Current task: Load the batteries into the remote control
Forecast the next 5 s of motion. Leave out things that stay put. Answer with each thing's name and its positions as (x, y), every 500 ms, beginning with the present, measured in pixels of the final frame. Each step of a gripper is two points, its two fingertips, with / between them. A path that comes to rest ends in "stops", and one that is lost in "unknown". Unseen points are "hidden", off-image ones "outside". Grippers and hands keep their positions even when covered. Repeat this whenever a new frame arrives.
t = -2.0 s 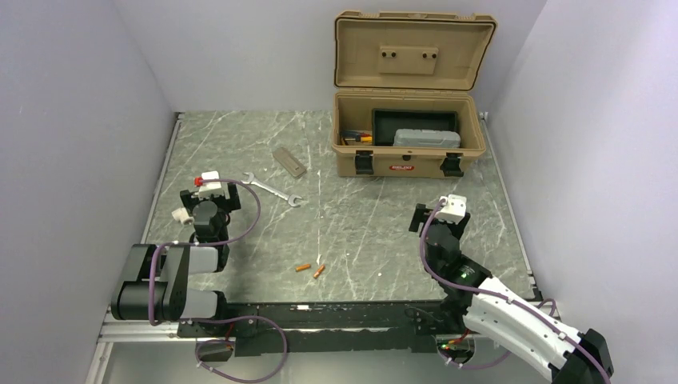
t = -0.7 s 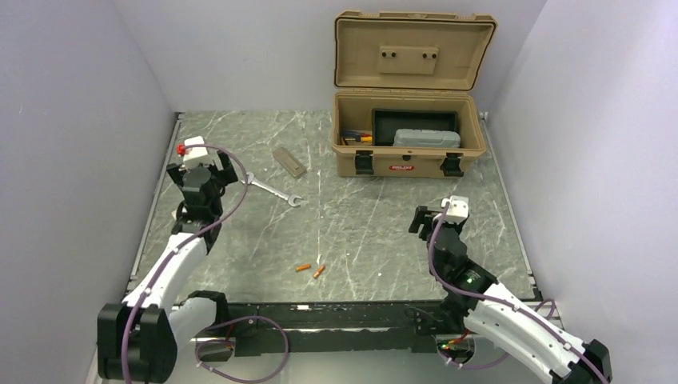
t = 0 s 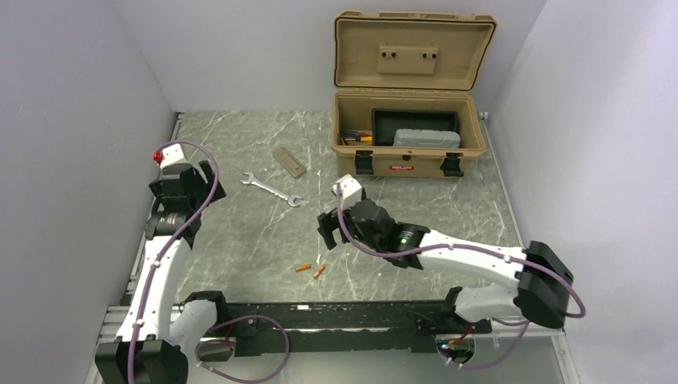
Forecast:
robot's left gripper: (182, 199)/(213, 185) (211, 211)/(240, 202) (206, 213)/(238, 206) (206, 213)/(237, 206) (206, 214)/(237, 206) (206, 214)/(237, 207) (206, 215)/(237, 207) (206, 214)/(237, 207) (210, 204)/(240, 197) (235, 183)/(255, 181) (268, 182)/(277, 188)
robot's right gripper: (319, 228)/(344, 210) (296, 226)/(319, 208) (269, 194)/(290, 178) (276, 187)/(296, 170) (282, 181)/(302, 164) (282, 178)/(302, 162) (289, 176)/(300, 167) (291, 182)/(302, 174) (275, 172)/(287, 165) (298, 188)/(309, 185) (309, 183)/(313, 185)

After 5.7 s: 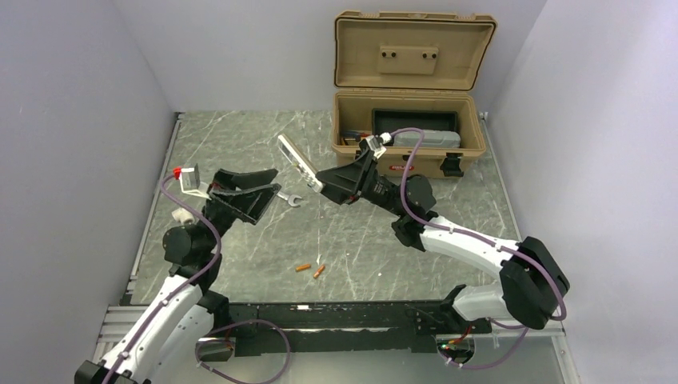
beige and white remote control: (300, 163) (299, 168) (294, 175) (295, 174) (299, 176) (303, 180) (309, 185) (317, 193) (320, 196) (322, 195) (326, 189)
robot's left gripper: (276, 170)/(279, 182) (284, 158)/(281, 172) (293, 154)/(287, 169) (287, 162)/(287, 163) (288, 163)/(287, 165) (292, 167)/(291, 169) (303, 175)/(303, 175) (311, 183)/(312, 183) (316, 187)/(316, 187) (315, 185)/(316, 184) (304, 171)/(314, 161)
robot's right gripper: (315, 174)/(309, 180) (316, 177)/(309, 184) (311, 185)/(302, 194) (317, 178)/(305, 188) (319, 180)/(306, 190) (335, 177)/(331, 179) (334, 202)/(345, 185) (322, 222)/(330, 205) (321, 217)/(326, 209) (323, 213)/(325, 209) (343, 185)/(349, 180)

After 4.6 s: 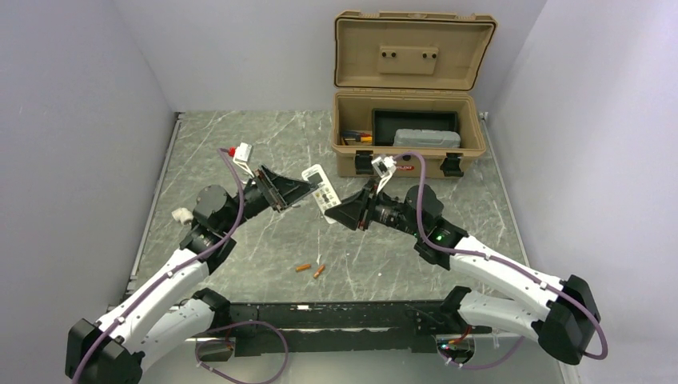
beige and white remote control: (322, 194) (327, 186) (332, 179) (332, 186) (331, 194) (331, 202) stops
robot's left gripper: (313, 186)/(317, 183) (303, 163)/(315, 149) (312, 177)/(333, 160) (325, 174)/(331, 170) (323, 180)/(327, 176) (314, 193)/(318, 192) (331, 191)/(332, 193) (333, 192)/(332, 194) (333, 189)/(332, 192) (332, 184)/(332, 189) (332, 184)/(333, 186)
robot's right gripper: (326, 210)/(329, 207) (341, 187)/(348, 182) (347, 192)/(354, 186) (344, 196)/(350, 189) (319, 218)/(341, 190) (347, 199)/(378, 174) (346, 222)/(362, 205) (342, 229)/(348, 217) (341, 222)/(342, 219) (336, 220)/(336, 218) (336, 221)/(336, 219)

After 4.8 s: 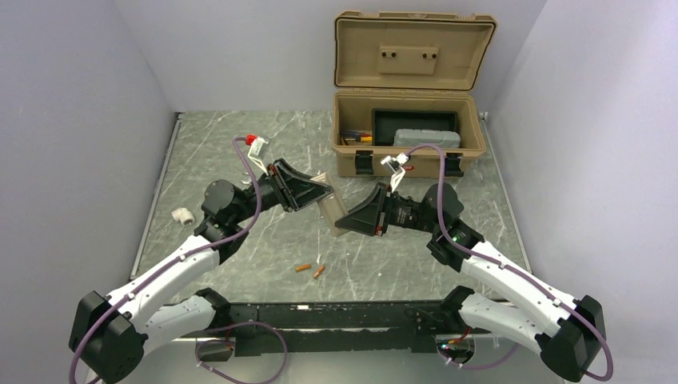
beige and white remote control: (332, 205) (330, 211) (328, 221) (330, 231) (331, 236) (333, 241) (336, 242) stops
robot's left gripper: (331, 184)/(332, 186) (330, 187)/(331, 188) (329, 201)/(331, 201) (334, 213)/(336, 212) (334, 218)/(336, 217) (339, 224)/(341, 223) (343, 226)/(346, 224) stops
robot's right gripper: (336, 221)/(336, 219) (336, 225)/(341, 216) (367, 208)/(371, 202) (369, 230)/(371, 218) (352, 253)/(350, 236) (341, 258)/(340, 252) stops

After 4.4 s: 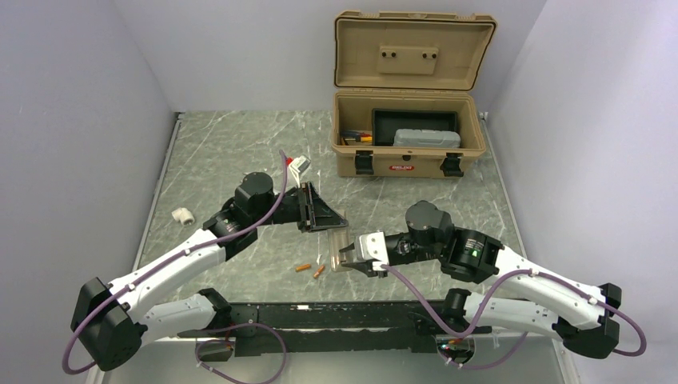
robot's right gripper: (341, 264)/(339, 252) (342, 261)/(341, 249) (343, 259)/(341, 249) (344, 259)/(342, 250) (345, 259)/(344, 250) (345, 257)/(345, 250) (345, 247)/(345, 240) (350, 258)/(349, 246) (348, 262)/(346, 250) stops

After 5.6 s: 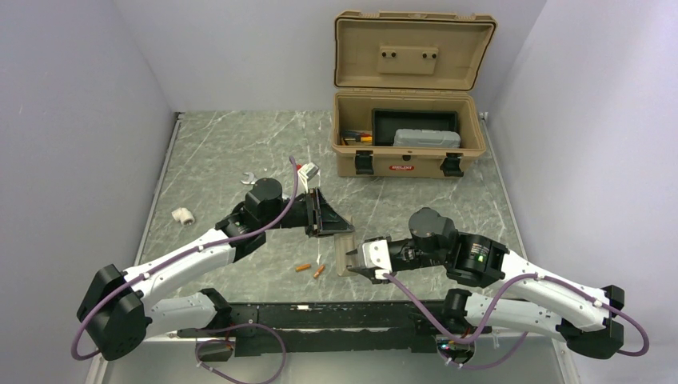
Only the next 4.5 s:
robot's right gripper: (348, 269)/(346, 255) (347, 268)/(345, 255) (349, 261)/(347, 250) (350, 257)/(349, 246) (350, 256)/(349, 245) (352, 255)/(351, 244) (352, 254)/(351, 243) (353, 255)/(352, 244) (354, 258)/(352, 244) (354, 261)/(352, 245)

